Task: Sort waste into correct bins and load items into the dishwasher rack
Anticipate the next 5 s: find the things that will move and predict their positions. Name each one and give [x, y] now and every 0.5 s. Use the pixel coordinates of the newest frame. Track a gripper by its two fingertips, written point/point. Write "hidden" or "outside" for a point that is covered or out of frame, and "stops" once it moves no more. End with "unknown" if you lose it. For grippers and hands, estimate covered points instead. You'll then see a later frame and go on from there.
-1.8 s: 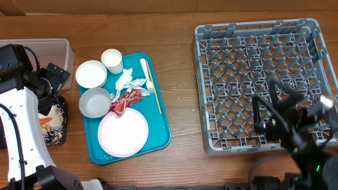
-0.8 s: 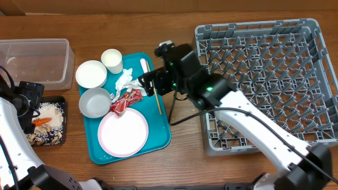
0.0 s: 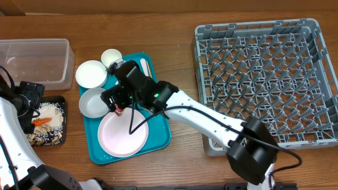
robot's right gripper: [103, 98]/[126, 86] [93, 115]/[114, 100] [92, 110]/[114, 97] [94, 101]/[116, 89] [104, 88]/[126, 79] [103, 97]/[121, 88] [99, 101]/[116, 92] [102, 102]/[116, 94] [101, 101]/[115, 93] [105, 99]/[116, 94] [105, 99]/[116, 93]

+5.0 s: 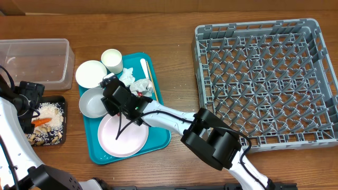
pink plate: [123, 132] [123, 132] [123, 132] [123, 132] [123, 132] [123, 132] [124, 132] [126, 132] [135, 132] [151, 124] [184, 83]
robot's right gripper: [105, 99]/[116, 93] [103, 88]/[120, 80] [129, 68]/[156, 62] [149, 103]/[169, 98] [138, 119]/[153, 114] [140, 123]/[154, 120] [144, 125]/[151, 124] [151, 127]/[151, 127] [158, 124]/[158, 124] [174, 117]/[174, 117] [213, 76]/[213, 76]

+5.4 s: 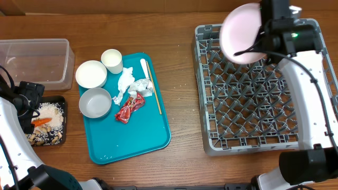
pink plate: [245, 34] [271, 29] [269, 32] [260, 39] [257, 42] [257, 49] stops
robot's right gripper: [278, 43]/[278, 43] [299, 39]/[299, 39] [298, 39]/[298, 39] [285, 43]/[286, 43] [272, 43]/[276, 43] [227, 47]/[256, 46] [159, 53]/[182, 51] [115, 87]/[136, 80] [93, 117]/[110, 106] [94, 115]/[110, 106] [98, 109]/[113, 101]

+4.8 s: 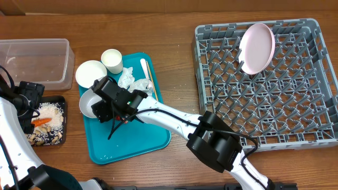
grey bowl: [96, 103] [101, 104] [106, 104] [107, 105] [107, 105] [107, 105] [105, 104] [100, 100] [138, 60] [236, 26] hidden
robot's right gripper: [96, 112]/[111, 103] [100, 108]/[116, 101] [104, 105]/[120, 97] [102, 96]/[120, 89] [109, 99]/[125, 92] [116, 100]/[128, 95] [123, 100]/[126, 98] [118, 92]/[118, 92] [158, 56]/[158, 56] [275, 29]/[276, 29] outside

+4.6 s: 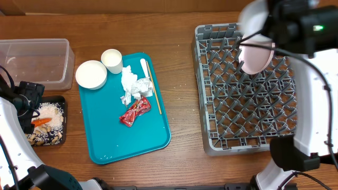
grey bowl: [258, 20] hidden hidden [320, 55] [311, 54] [322, 49] [318, 56] [326, 59] [320, 57] [303, 59] [293, 61]
robot's right gripper: [299, 30]/[299, 30] outside outside [332, 65]/[332, 65] [316, 57]/[316, 57] [331, 49]/[332, 49] [324, 52]/[324, 52] outside [328, 58]/[330, 57] [309, 58]/[317, 56] [286, 59]/[304, 62]

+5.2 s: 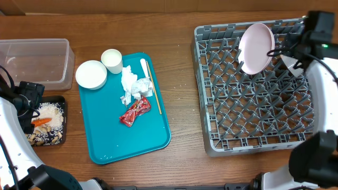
robot's left gripper: [34, 125]/[41, 96] [34, 125]/[41, 96] [34, 125]/[41, 96] [34, 125]/[41, 96] [34, 125]/[41, 96] [34, 125]/[41, 96] [34, 125]/[41, 96] [34, 125]/[41, 96] [45, 131]/[52, 101] [90, 101]/[112, 84] [121, 88]/[149, 88]
robot's right gripper: [290, 45]/[310, 51] [253, 35]/[276, 41] [168, 64]/[189, 55] [126, 77]/[144, 65] [103, 96]/[123, 84] [135, 88]/[158, 83] [146, 74]/[171, 73] [187, 37]/[212, 44] [194, 35]/[219, 42] stops

